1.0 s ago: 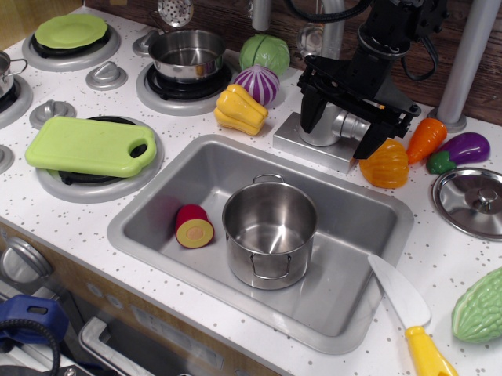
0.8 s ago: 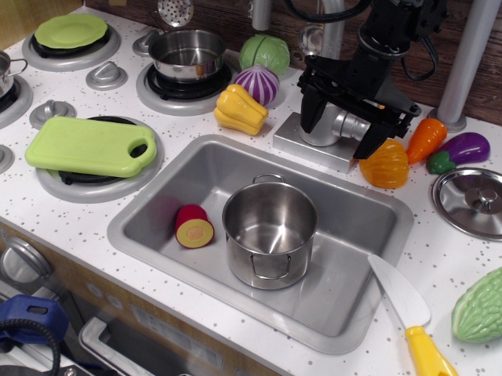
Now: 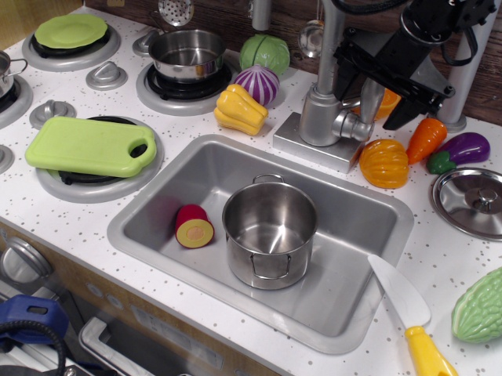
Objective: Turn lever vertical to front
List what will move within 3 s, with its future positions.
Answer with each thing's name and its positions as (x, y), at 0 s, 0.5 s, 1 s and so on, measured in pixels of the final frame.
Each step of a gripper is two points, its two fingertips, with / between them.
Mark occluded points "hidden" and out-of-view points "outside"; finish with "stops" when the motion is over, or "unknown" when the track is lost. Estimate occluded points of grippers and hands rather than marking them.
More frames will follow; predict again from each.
silver faucet lever: (368, 109) (368, 109) (368, 109) (365, 114) (362, 122) (353, 147) (351, 152)
black robot gripper: (338, 99)/(387, 128) (349, 92)/(392, 115) (350, 98)/(381, 113) (345, 116)/(375, 127) (341, 130)/(369, 139) (330, 174)/(358, 183) (345, 167)/(388, 183)

